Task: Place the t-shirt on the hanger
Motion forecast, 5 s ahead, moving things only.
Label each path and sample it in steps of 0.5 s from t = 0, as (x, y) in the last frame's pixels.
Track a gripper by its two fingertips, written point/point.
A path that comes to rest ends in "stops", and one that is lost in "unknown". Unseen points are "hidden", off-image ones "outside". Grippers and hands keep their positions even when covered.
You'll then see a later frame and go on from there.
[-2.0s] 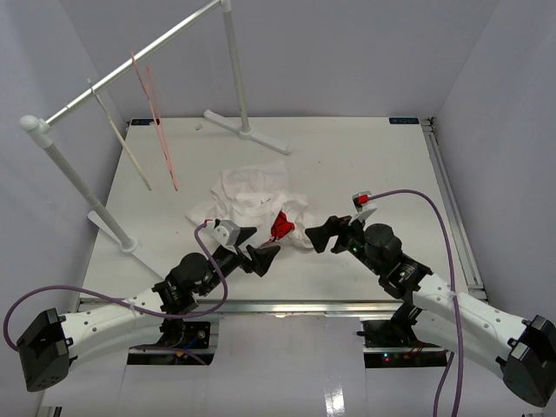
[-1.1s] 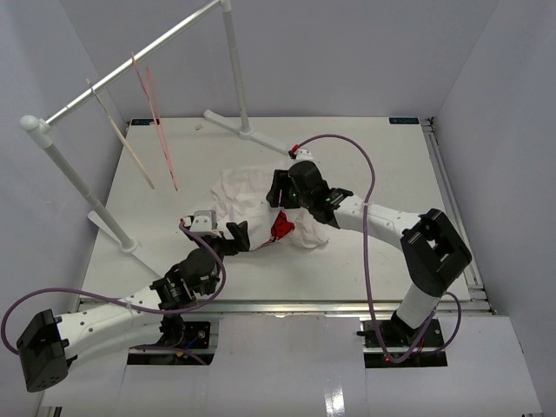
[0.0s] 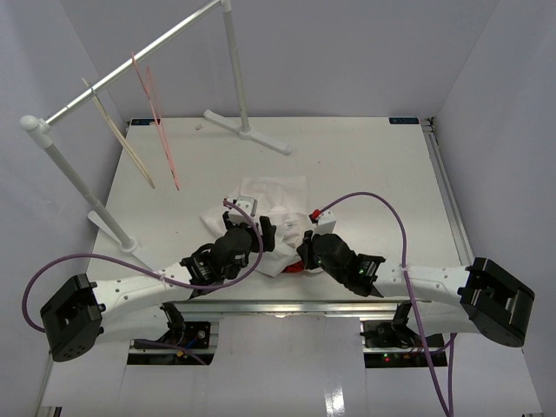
robot's left gripper: (252, 222)/(274, 225) (261, 223)/(262, 223) (253, 224)/(253, 224) (254, 227)/(254, 227) (254, 227)/(254, 227) (251, 227)/(251, 227) (251, 228)/(251, 228) (248, 212)/(270, 215) (226, 143)/(256, 139) (111, 153)/(141, 137) (114, 158)/(147, 143)
robot's right gripper: (298, 248)/(299, 248) (293, 250)/(307, 245) (300, 214)/(321, 213) (301, 225)/(319, 222) (301, 217)/(318, 215) (308, 218)/(319, 217) (321, 217)/(321, 217) (312, 219)/(312, 218) (309, 226)/(309, 226) (307, 230)/(307, 229) (303, 232)/(304, 231)

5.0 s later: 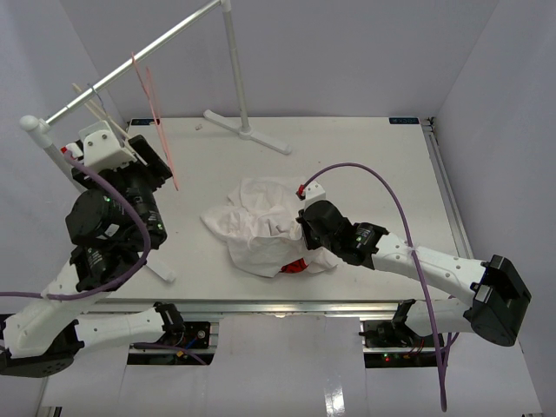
robot's left gripper: (115, 158)/(147, 143) (128, 140)/(160, 127) (103, 134)/(138, 117) (127, 139)/(162, 127) (128, 133)/(164, 121) (204, 133)/(244, 134) (318, 142)/(355, 168) (212, 138)/(251, 140) (125, 141)/(163, 126) (128, 149)/(161, 136) (137, 157)/(161, 147)
robot's right gripper: (303, 232)/(304, 231) (302, 232)/(303, 232) (302, 233)/(302, 233) (301, 235)/(301, 234) (299, 236)/(300, 236) (298, 237)/(299, 237) (298, 238)/(298, 238) (297, 240)/(298, 240) (296, 242)/(297, 241) stops

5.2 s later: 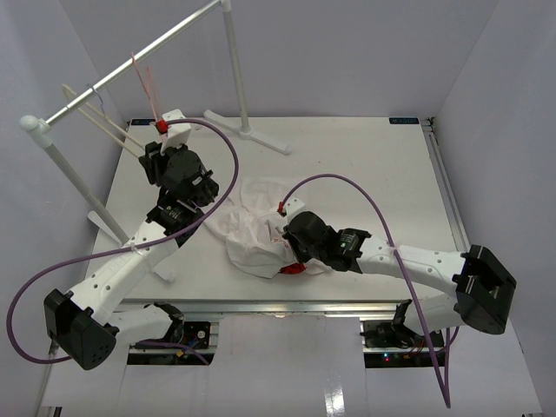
white t-shirt with red print: (266, 229) (266, 229) (266, 229) (266, 229) (266, 229) (266, 229) (266, 229) (269, 229) (274, 229) (282, 229) (286, 227)
cream hanger: (115, 128) (115, 115) (112, 113) (127, 127) (147, 132) (185, 132) (221, 139) (299, 151) (321, 160) (294, 186) (287, 223)
pink wire hanger: (160, 124) (158, 123) (159, 123) (162, 124) (166, 123) (196, 95) (177, 105) (169, 113) (176, 113) (174, 109) (173, 102)
robot's left gripper: (141, 156)/(151, 152) (135, 141)/(135, 141) (141, 145)/(142, 145) (138, 157)/(139, 157) (161, 167)/(162, 167) (191, 175)/(192, 175) (208, 181)/(209, 181) (277, 202)/(277, 202) (285, 161)/(285, 162) (262, 216)/(262, 216) (255, 248)/(255, 249)
robot's right gripper: (293, 247)/(293, 247) (292, 248)/(292, 248) (292, 248)/(292, 248) (292, 248)/(292, 248) (291, 248)/(291, 248) (291, 248)/(292, 248) (293, 248)/(293, 247) (307, 232)/(308, 232) (313, 229)/(313, 229) (335, 219)/(335, 219) (338, 215)/(338, 215)

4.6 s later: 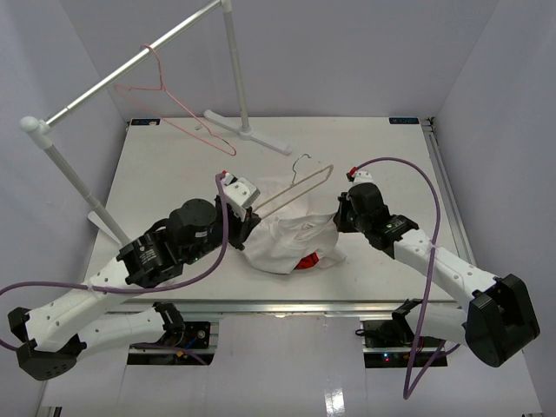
white t-shirt with red print: (283, 228) (286, 226) (290, 225) (292, 223) (295, 222) (297, 224) (300, 227) (305, 235) (312, 242) (317, 244) (321, 246)
cream hanger: (288, 193) (287, 230) (297, 229) (305, 225) (311, 217) (309, 220) (308, 229) (309, 239) (306, 239) (306, 225) (311, 214)
robot's left gripper: (260, 217)/(261, 218) (254, 250)/(255, 250) (259, 250)/(260, 250) (277, 244)/(277, 245) (277, 243)/(277, 243) (274, 247)/(275, 248) (270, 255)/(270, 256) (269, 260)/(270, 261) (265, 248)/(270, 256) (245, 218)/(261, 227) (264, 236)/(281, 243)
robot's right gripper: (335, 219)/(336, 219) (338, 215)/(338, 215) (333, 211)/(334, 211) (319, 209)/(320, 209) (310, 210)/(321, 206) (304, 233)/(317, 207) (306, 240)/(306, 211) (303, 245)/(301, 218) (302, 241)/(302, 238) (308, 217)/(310, 214) (311, 210)/(312, 207)

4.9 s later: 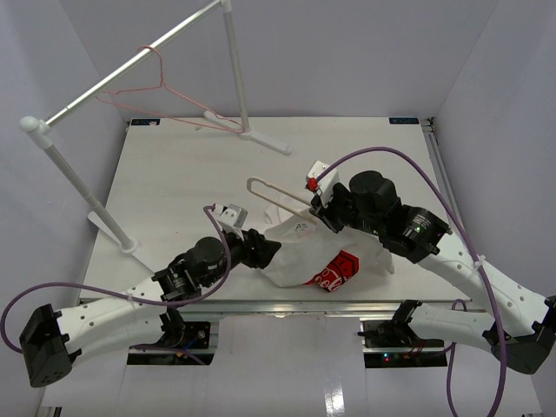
white t-shirt with red print: (321, 246) (321, 248) (321, 248) (321, 248) (321, 248) (317, 246) (311, 243) (309, 242) (306, 242) (300, 242) (297, 242)
cream hanger: (311, 214) (313, 217) (313, 217) (312, 217) (311, 219) (313, 224) (309, 225) (300, 219) (296, 220) (296, 227) (298, 225)
pink wire hanger: (167, 103) (170, 108) (171, 112) (170, 115) (167, 116) (168, 116) (171, 115) (172, 114) (171, 112) stops
robot's left gripper: (264, 236)/(279, 243) (270, 233)/(270, 233) (256, 223)/(275, 226) (258, 229)/(276, 230) (261, 226)/(279, 227) (250, 214)/(250, 214) (242, 188)/(242, 188) (254, 191)/(254, 191) (262, 185)/(284, 197) (247, 185)/(259, 201) (263, 207)/(269, 231)
robot's right gripper: (311, 209)/(312, 207) (312, 211)/(314, 208) (313, 215)/(315, 213) (312, 214)/(314, 212) (310, 218)/(311, 216) (313, 221)/(314, 218) (316, 227)/(317, 224) (303, 231)/(304, 229) (294, 214)/(296, 212) (297, 229)/(298, 227) (298, 228)/(299, 225)

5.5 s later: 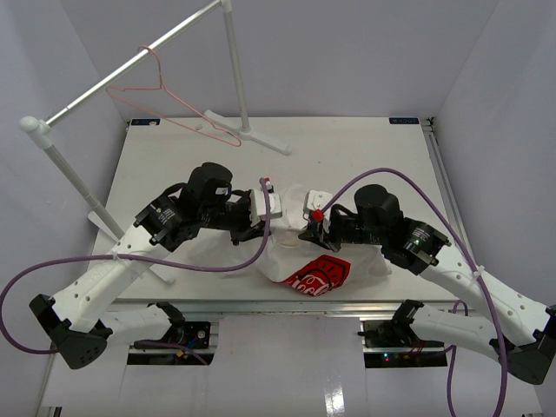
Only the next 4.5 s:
white t-shirt with red print: (290, 244) (288, 244) (288, 242) (286, 240) (277, 236) (270, 232) (271, 231) (271, 231) stops
cream hanger: (300, 230) (300, 222) (297, 221) (293, 215) (286, 206) (280, 199) (275, 195) (275, 195) (280, 200) (278, 200)
robot's left gripper: (270, 227)/(271, 233) (269, 229)/(269, 230) (265, 223)/(266, 224) (263, 220)/(263, 221) (250, 215)/(250, 216) (248, 217)/(249, 218) (241, 212)/(241, 213) (242, 210)/(242, 211) (247, 220)/(248, 221) (243, 218)/(243, 218)
robot's right gripper: (298, 236)/(298, 233) (300, 226)/(306, 213) (307, 217)/(315, 206) (318, 208)/(340, 189) (339, 185)/(357, 177) (342, 180)/(342, 180) (350, 188)/(350, 188) (340, 203)/(348, 200) (333, 188)/(346, 178) (345, 177)/(346, 177)

